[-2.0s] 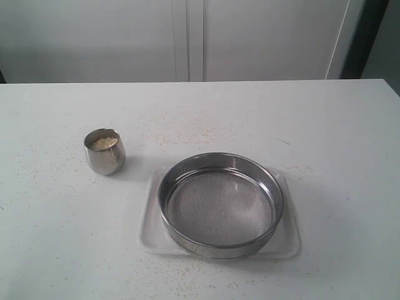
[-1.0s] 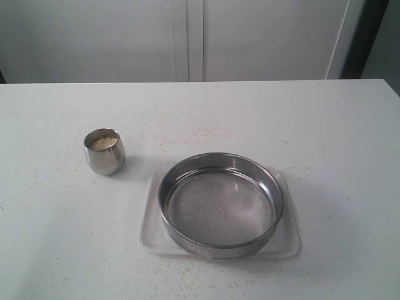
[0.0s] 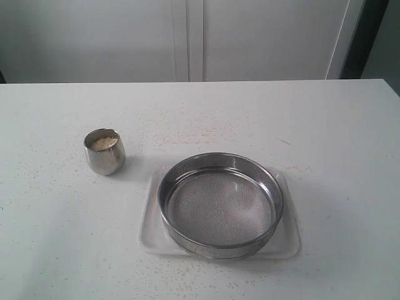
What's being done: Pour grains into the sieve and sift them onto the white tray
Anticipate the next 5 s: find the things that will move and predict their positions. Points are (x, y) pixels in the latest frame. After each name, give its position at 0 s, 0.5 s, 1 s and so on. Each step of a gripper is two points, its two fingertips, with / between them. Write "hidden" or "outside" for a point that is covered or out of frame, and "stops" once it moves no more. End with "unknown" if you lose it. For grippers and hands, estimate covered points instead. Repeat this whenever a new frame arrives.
robot's left gripper: outside outside outside outside (11, 174)/(13, 174) (61, 167)/(63, 167) (75, 162)/(83, 166) (63, 157)/(101, 174) (88, 148)/(121, 167) (98, 134)/(130, 152) (104, 138)/(135, 155)

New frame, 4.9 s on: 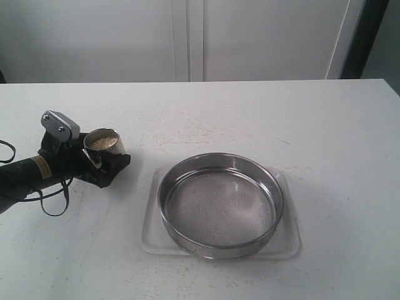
small steel cup: (105, 152) (110, 149) (110, 149) (111, 148) (111, 146) (114, 138) (116, 125) (109, 106) (137, 119) (156, 133) (157, 133)
yellow and white grains: (104, 146) (109, 143) (109, 143) (109, 142) (109, 140) (112, 132) (115, 120) (109, 102) (137, 116) (158, 132) (159, 132)
robot's left gripper: (100, 138)/(132, 155) (111, 131)/(142, 149) (108, 138)/(139, 156) (111, 139)/(137, 154) (111, 139)/(137, 154) (117, 129)/(141, 146) (124, 118)/(146, 140) (118, 102)/(140, 126) (139, 111)/(161, 144) (156, 122)/(176, 160) (157, 122)/(177, 160)

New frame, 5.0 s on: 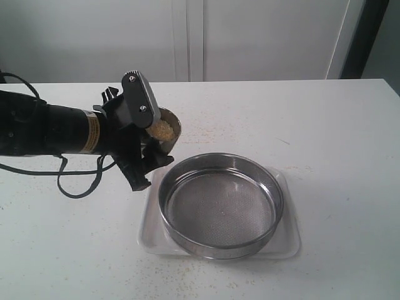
small steel cup: (157, 133) (176, 131) (180, 147) (184, 155) (186, 161) (186, 156) (187, 150) (186, 146) (182, 145) (183, 147) (187, 149)
yellow and white grains: (159, 132) (183, 134) hidden hidden hidden hidden hidden (216, 211) (214, 210) stops
robot's left gripper: (157, 122)/(177, 160) (175, 112)/(191, 157) (187, 126)/(190, 173) (195, 134)/(190, 181) (201, 142)/(190, 187) (205, 124)/(196, 169) (211, 132)/(195, 175) (207, 131)/(191, 174) (200, 130)/(183, 171) (204, 132)/(184, 173) (200, 133)/(179, 173)

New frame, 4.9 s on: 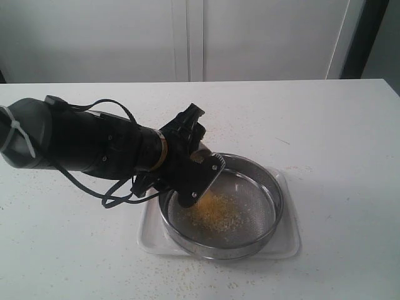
small steel cup: (188, 150) (187, 146) (186, 142) (185, 140) (185, 138) (185, 137) (185, 135) (185, 134) (182, 142) (180, 146) (188, 138)
robot's left gripper: (203, 133)/(182, 174) (200, 133)/(178, 173) (200, 128)/(181, 170) (195, 126)/(178, 169) (196, 126)/(178, 169) (192, 122)/(173, 164) (199, 121)/(177, 161) (197, 119)/(175, 159) (195, 124)/(172, 163) (195, 128)/(169, 164) (204, 122)/(177, 158)

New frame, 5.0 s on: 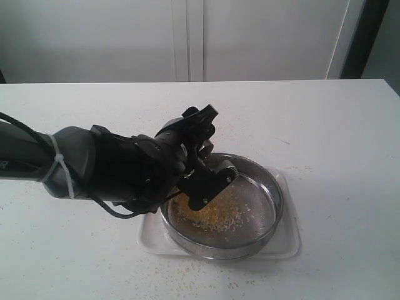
small steel cup: (188, 138) (184, 135) (182, 132) (178, 129) (177, 129) (177, 129) (175, 128) (180, 126) (182, 106) (163, 89) (143, 70)
robot's left gripper: (204, 122)/(177, 158) (199, 119)/(174, 155) (195, 115)/(170, 152) (193, 113)/(168, 150) (193, 121)/(165, 155) (194, 113)/(167, 147) (195, 110)/(164, 142) (196, 107)/(170, 144) (184, 80)/(186, 129) (148, 72)/(177, 114) (132, 64)/(171, 89)

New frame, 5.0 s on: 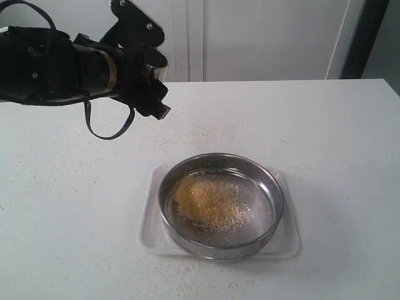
small steel cup: (143, 70) (110, 93) (91, 121) (96, 159) (103, 185) (103, 188) (102, 191) stops
robot's left gripper: (132, 64)/(171, 89) (106, 88)/(142, 99) (87, 110)/(121, 120) (97, 156)/(127, 171) (105, 180)/(131, 198) (105, 183)/(132, 204) (101, 177)/(133, 201) (96, 142)/(131, 165) (85, 123)/(87, 124) (43, 135)/(45, 137) (20, 139)/(22, 140)

